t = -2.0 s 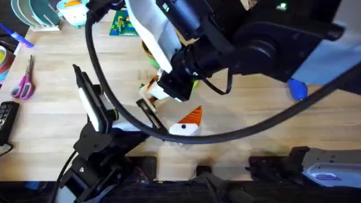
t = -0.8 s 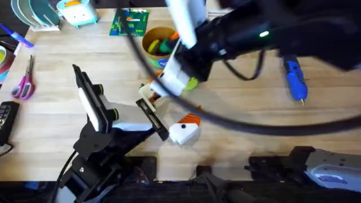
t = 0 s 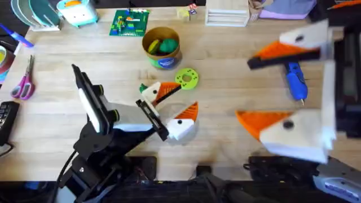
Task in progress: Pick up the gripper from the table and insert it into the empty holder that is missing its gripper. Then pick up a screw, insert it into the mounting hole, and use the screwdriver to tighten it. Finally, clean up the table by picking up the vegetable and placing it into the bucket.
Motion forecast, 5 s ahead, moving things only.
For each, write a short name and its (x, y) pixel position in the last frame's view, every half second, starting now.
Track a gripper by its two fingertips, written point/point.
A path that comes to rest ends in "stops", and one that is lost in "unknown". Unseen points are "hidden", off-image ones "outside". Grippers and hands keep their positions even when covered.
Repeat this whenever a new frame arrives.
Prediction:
blue electric screwdriver: (295, 77) (295, 77) (295, 77) (295, 77) (295, 77) (295, 77) (295, 77) (293, 78) (305, 55) (333, 32) (287, 30)
small black screw: (155, 91) (162, 101) (164, 102) stops
robot's left gripper: (182, 87)/(198, 103) (190, 95)/(190, 95) (192, 98)/(192, 98) stops
robot's right gripper: (236, 113)/(249, 67) (246, 130)/(253, 83) (297, 67)/(339, 46) (297, 57)/(324, 52) (285, 63)/(307, 57) (279, 69)/(300, 66) (281, 67)/(296, 65) (287, 66)/(287, 66) (299, 47)/(299, 47) outside outside

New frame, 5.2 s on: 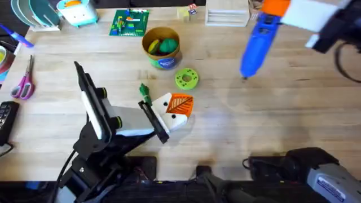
blue electric screwdriver: (262, 32) (187, 33) (157, 43) (152, 45) (150, 45) (149, 45) (157, 37) (187, 21) hidden hidden hidden
robot's right gripper: outside outside (139, 16)/(139, 16) (137, 24)/(137, 24) (136, 28)/(136, 28) (134, 31)/(134, 31) (137, 14)/(137, 14) outside (238, 26)/(238, 26) (230, 54)/(230, 52) (223, 63)/(229, 38)

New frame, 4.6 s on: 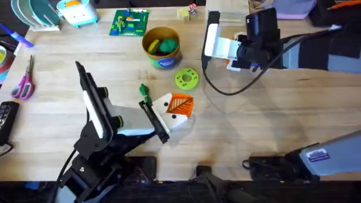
green toy vegetable: (147, 96) (147, 96) (147, 96) (147, 96) (147, 96) (147, 96) (147, 96) (147, 96) (147, 96) (147, 96) (145, 77)
small black screw: (166, 104) (161, 98) (155, 92) (117, 90) (65, 92) hidden hidden hidden hidden hidden hidden
robot's left gripper: (193, 99)/(193, 99) (193, 99)/(193, 99) (183, 87)/(204, 113) (150, 79)/(179, 94) (111, 80)/(149, 83) (129, 90)/(162, 84) (135, 98)/(160, 87) (136, 102)/(159, 92) (135, 101)/(157, 89) (142, 97)/(151, 92) (145, 94)/(145, 94)
robot's right gripper: (228, 58)/(231, 47) (222, 63)/(230, 39) (227, 26)/(255, 3) (230, 14)/outside (230, 12)/outside (230, 12)/outside (230, 12)/outside (230, 12)/outside (230, 12)/outside (230, 16)/outside (230, 16)/outside

